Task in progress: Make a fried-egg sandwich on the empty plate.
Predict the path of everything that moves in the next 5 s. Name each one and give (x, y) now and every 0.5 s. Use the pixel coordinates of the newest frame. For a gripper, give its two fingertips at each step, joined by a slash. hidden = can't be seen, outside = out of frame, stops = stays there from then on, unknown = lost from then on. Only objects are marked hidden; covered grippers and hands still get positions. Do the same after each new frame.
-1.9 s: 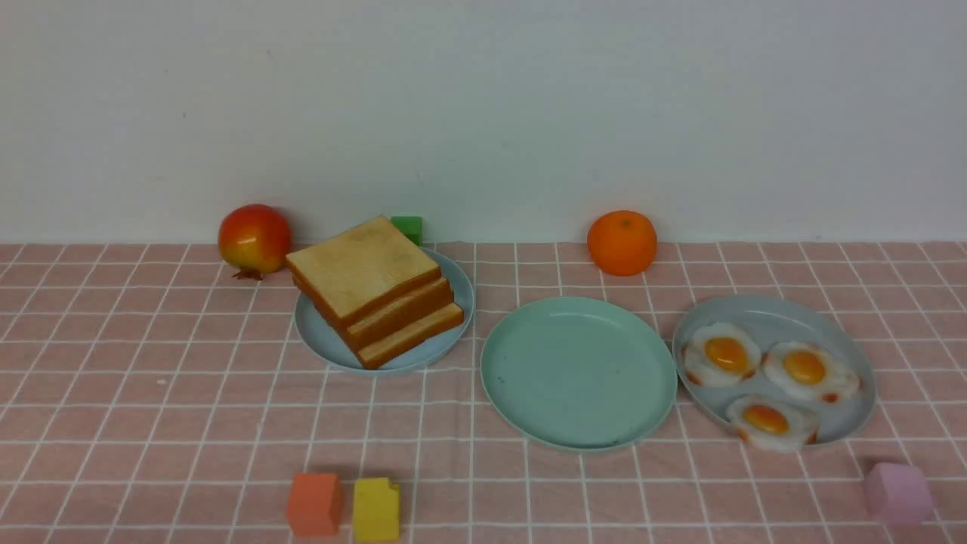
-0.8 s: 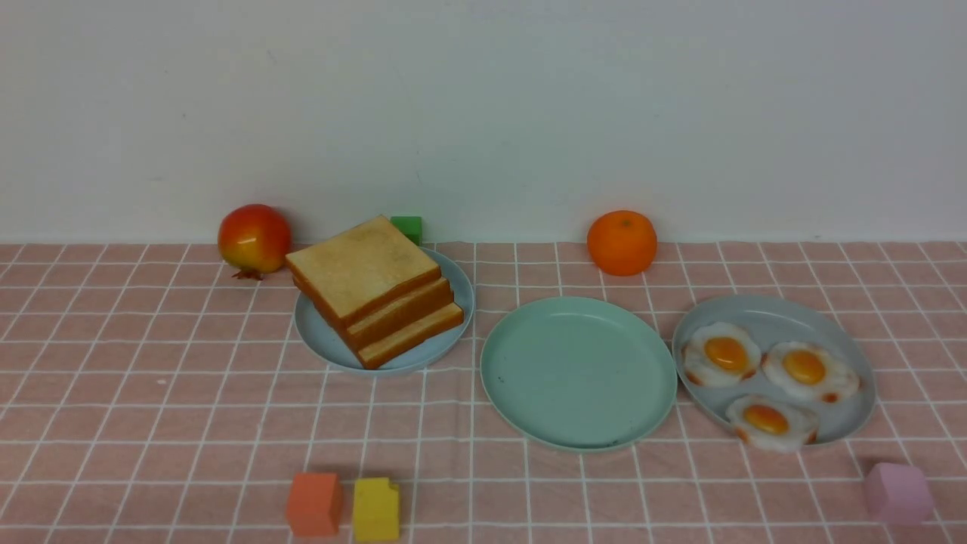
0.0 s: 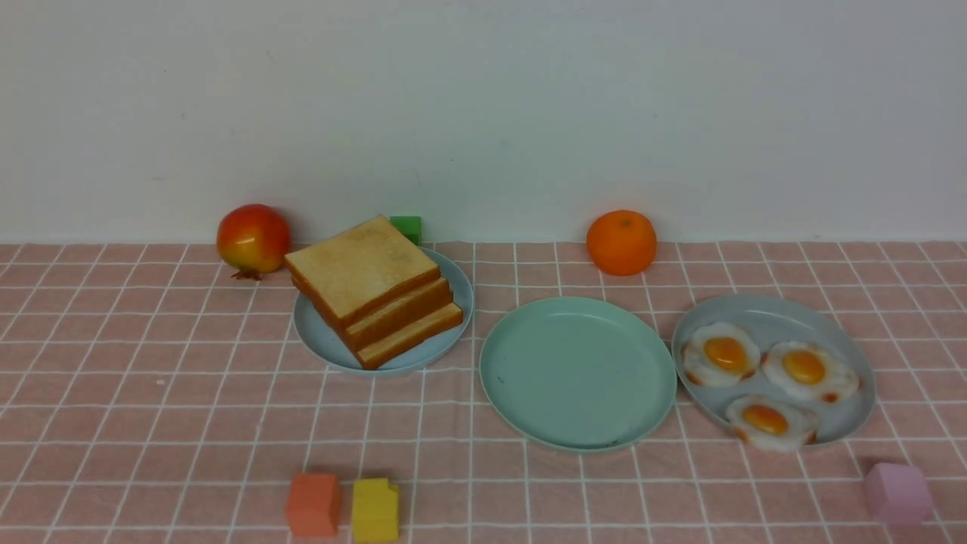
toast slice: (363, 270) (363, 270) (363, 270) (363, 270) (363, 270) (363, 270) (363, 270) (364, 269) (367, 267) (358, 225) (431, 275)
robot's left gripper: outside outside (122, 249)/(144, 227) (107, 259)/(131, 238) (206, 252)/(233, 238) (276, 236)/(311, 224) (270, 262)/(302, 247) (290, 272)/(320, 255) (304, 263)/(309, 260) (290, 197)/(296, 194) (429, 196)/(434, 193)

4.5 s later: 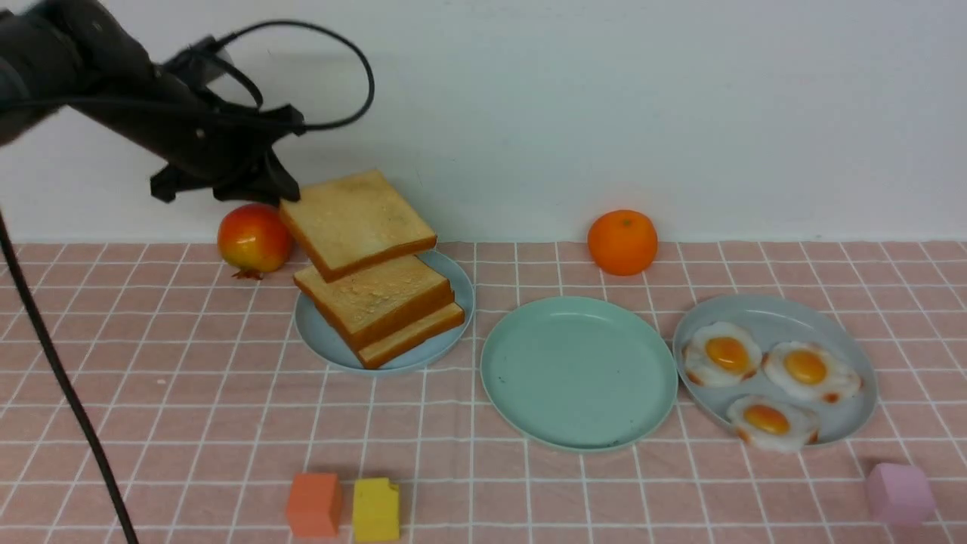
toast slice: (358, 225) (431, 275) (503, 324) (576, 373) stops
robot's left gripper: (290, 197)/(296, 194) (429, 196)/(434, 193) (517, 303)/(523, 301) (500, 323)/(525, 315) (313, 167)/(368, 149) (117, 26)/(121, 25) (245, 317)/(247, 318) (349, 439)/(350, 440) (331, 485)/(332, 487) stops
robot's right gripper: outside outside outside outside outside outside outside (864, 501)/(888, 474) (799, 492)/(813, 441) (769, 453)/(787, 407) (757, 450)/(783, 394)

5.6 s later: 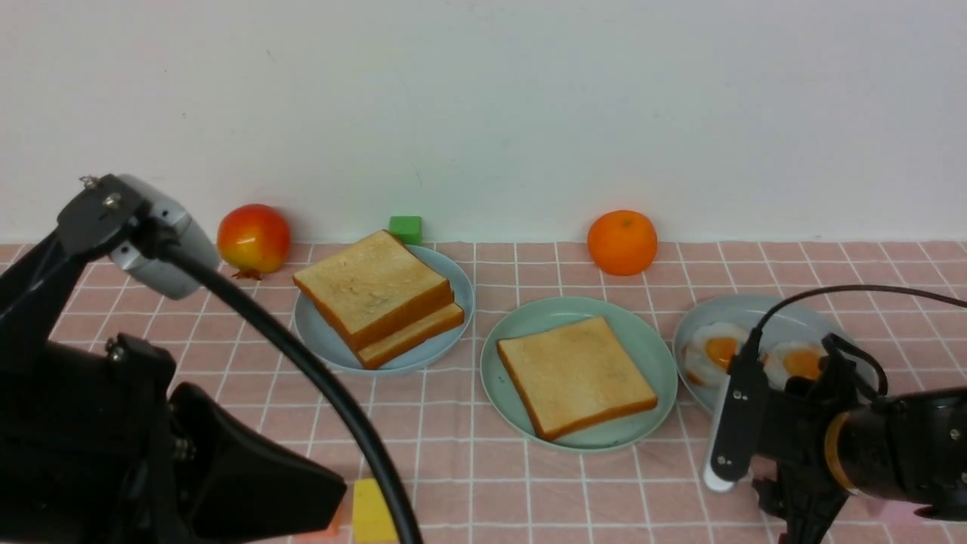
toast slice: (577, 376) (576, 375) (576, 375) (576, 375) (579, 372) (585, 366) (591, 361) stops
fried egg: hidden (768, 419) hidden (757, 369) (718, 366) (654, 362) (590, 358) hidden (576, 355) stops
green plate: (579, 373) (577, 372) (577, 372) (577, 372) (580, 369) (585, 364) (590, 359) stops
robot's left gripper: (327, 498)/(328, 500) (325, 500)/(328, 503) (325, 499)/(329, 504) (325, 496)/(330, 502) (324, 494)/(330, 501) (324, 493)/(331, 501) (323, 496)/(331, 504) (330, 496)/(337, 504) (331, 524)/(339, 533) (262, 366)/(274, 364) (236, 285)/(272, 261)
robot's right gripper: (756, 492)/(768, 425) (742, 467)/(760, 405) (755, 436)/(759, 424) (766, 412)/(773, 404) (694, 299)/(702, 294) (565, 360)/(567, 350) (504, 364)/(533, 311) (417, 381)/(421, 374) (884, 199)/(887, 198) (742, 326)/(745, 325) (614, 418)/(617, 415)

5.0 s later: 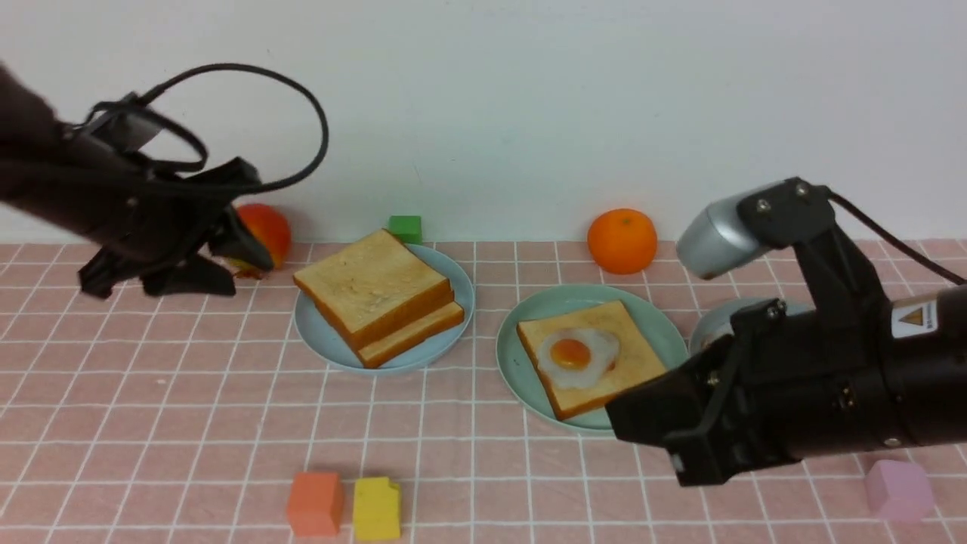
toast slice: (372, 286) (372, 285) (372, 283) (373, 280) (378, 284) (381, 248) (558, 281) (580, 332) (586, 340) stops
robot's left gripper: (236, 285)/(272, 261) (272, 283)/(304, 268) (286, 275)/(316, 257) (299, 282)/(321, 267) (308, 272)/(318, 267) (309, 216)/(318, 211) (481, 248)/(490, 242) (509, 304)/(523, 296) (452, 239)/(506, 208) (342, 247)/(344, 247) outside
robot's right gripper: (614, 418)/(617, 415) (614, 435)/(619, 430) (613, 429)/(619, 424) (610, 428)/(618, 422) (609, 429)/(618, 422) (642, 374)/(652, 364) (753, 373)/(768, 359) (811, 373)/(828, 360) (858, 355)/(878, 341) outside outside

